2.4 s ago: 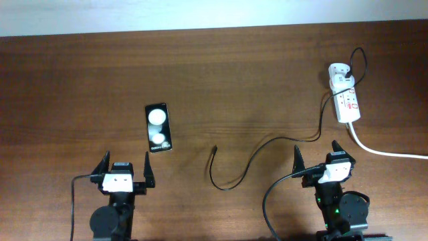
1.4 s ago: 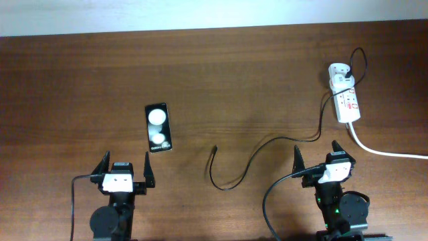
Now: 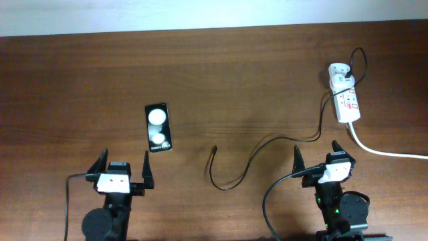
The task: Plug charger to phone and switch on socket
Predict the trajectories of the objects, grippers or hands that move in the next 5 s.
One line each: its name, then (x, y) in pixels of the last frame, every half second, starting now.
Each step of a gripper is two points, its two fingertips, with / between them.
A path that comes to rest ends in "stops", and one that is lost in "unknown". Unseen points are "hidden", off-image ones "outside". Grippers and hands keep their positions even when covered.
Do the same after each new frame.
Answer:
robot's left gripper: (107, 150)/(145, 151) (107, 110)/(144, 112) (134, 113)/(154, 115) (138, 110)/(169, 107) (139, 123)/(168, 119) (141, 131)/(170, 125) (146, 129)/(175, 124) (147, 130)/(176, 126) (150, 130)/(173, 126) stops

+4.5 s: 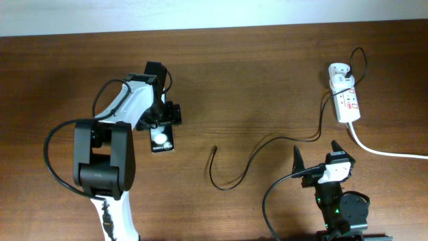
black smartphone: (160, 128) (161, 129) (161, 129) (162, 130) (178, 123) (201, 105) (213, 92) (208, 90) (203, 87) stops
robot's left gripper: (149, 130)/(176, 126) (151, 131)/(173, 127) (151, 131)/(172, 127) (152, 132)/(173, 128) (161, 124)/(182, 119) (215, 102)/(217, 81) (203, 98)/(204, 72) stops
robot's right gripper: (296, 146)/(331, 141) (296, 146)/(331, 141) (296, 146)/(331, 141) (296, 146)/(331, 141) (296, 146)/(331, 141) (296, 146)/(331, 141) (296, 146)/(331, 141) (296, 146)/(331, 141) (296, 146)/(331, 141) (305, 138)/(342, 133) (269, 95)/(296, 88)

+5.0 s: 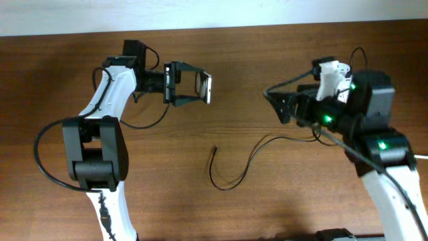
black smartphone: (204, 87) (220, 92) (235, 96) (240, 99) (245, 102) (246, 102) (261, 87) (254, 53) (247, 53) (245, 53) (243, 53)
robot's left gripper: (202, 96)/(203, 71) (214, 101)/(219, 79) (232, 105)/(238, 82) (240, 110)/(248, 88) (243, 112)/(251, 89) (242, 115)/(252, 85) (224, 96)/(230, 66) (226, 65)/(229, 34) (237, 53)/(241, 23) (245, 56)/(247, 30) (246, 43)/(246, 43)
robot's right gripper: (269, 95)/(296, 88) (244, 97)/(265, 94) (236, 97)/(263, 102) (244, 99)/(258, 102) (250, 101)/(253, 102) (252, 102)/(253, 102) (269, 86)/(269, 86) (265, 58)/(265, 58) (258, 58)/(258, 59) (254, 59)/(254, 59) (254, 60)/(254, 60)

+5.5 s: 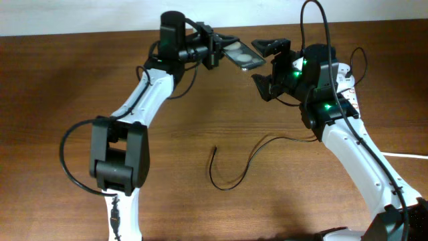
black smartphone: (241, 54) (201, 57) (167, 60) (159, 59) (146, 58) (146, 58) (146, 58) (155, 60) (162, 53) (170, 41) (173, 43)
black charger cable: (284, 138) (284, 138) (284, 138) (284, 138) (284, 138) (285, 138) (286, 139) (281, 128) (276, 118) (272, 113) (272, 112)
robot's left gripper: (237, 40)/(237, 39) (186, 36)/(186, 36) (171, 38)/(171, 38) (162, 37)/(162, 36) (149, 36)/(149, 35) (149, 36)/(149, 36) (149, 36)/(149, 36) (150, 38)/(150, 38) (169, 27)/(169, 27) (172, 18)/(172, 18) (176, 20)/(176, 20)
robot's right gripper: (253, 43)/(254, 74) (237, 63)/(250, 82) (207, 134)/(235, 140) (209, 150)/(235, 159) (208, 154)/(232, 161) (219, 155)/(226, 157) (222, 156)/(222, 156) (210, 121)/(210, 121) (195, 97)/(195, 97) (190, 82)/(190, 82) (187, 85)/(187, 85)

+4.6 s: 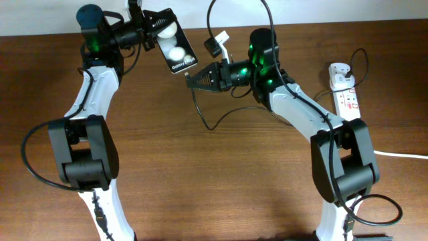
black smartphone: (173, 41) (173, 44) (173, 44) (172, 44) (174, 45) (174, 47) (172, 52) (170, 57) (183, 70) (199, 86) (219, 105)
black charger cable: (272, 112) (272, 112) (272, 112) (272, 112) (272, 113) (271, 114) (269, 116) (267, 118) (272, 120) (279, 122) (289, 129)
robot's left gripper: (175, 19)/(175, 18) (176, 21)/(176, 21) (177, 22)/(177, 22) (177, 22)/(177, 22) (179, 23)/(179, 22) (181, 23)/(181, 23) (193, 32)/(193, 32) (178, 35)/(178, 34) (194, 56)/(194, 56) (197, 69)/(198, 68) (232, 83)/(233, 83)
robot's right gripper: (189, 83)/(189, 84) (187, 85)/(187, 85) (187, 85)/(187, 85) (187, 85)/(187, 85) (187, 85)/(187, 85) (187, 85)/(187, 85) (183, 77)/(187, 82) (223, 65)/(228, 83) (261, 87)/(289, 97) (255, 103)/(285, 109) (253, 104)/(283, 109)

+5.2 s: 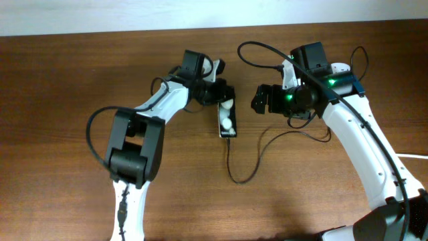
black smartphone: (227, 112) (229, 116) (224, 116) (218, 120) (217, 122) stops
black charger cable: (293, 132) (296, 135) (295, 136) (294, 137) (292, 136) (292, 136) (292, 136) (292, 136) (292, 136) (293, 138) (294, 141)
robot's left gripper: (234, 95)/(234, 95) (234, 102)/(235, 102) (228, 104)/(242, 95) (219, 109)/(240, 95) (199, 116)/(223, 103) (179, 73)/(213, 74) (177, 73)/(211, 77) stops
robot's right gripper: (253, 104)/(283, 109) (253, 104)/(283, 109) (253, 104)/(283, 109) (253, 104)/(283, 109) (253, 104)/(283, 108) (253, 105)/(284, 109) (267, 101)/(296, 107) (342, 71)/(367, 83) (336, 82)/(360, 92) (329, 81)/(351, 90) (325, 80)/(348, 88)

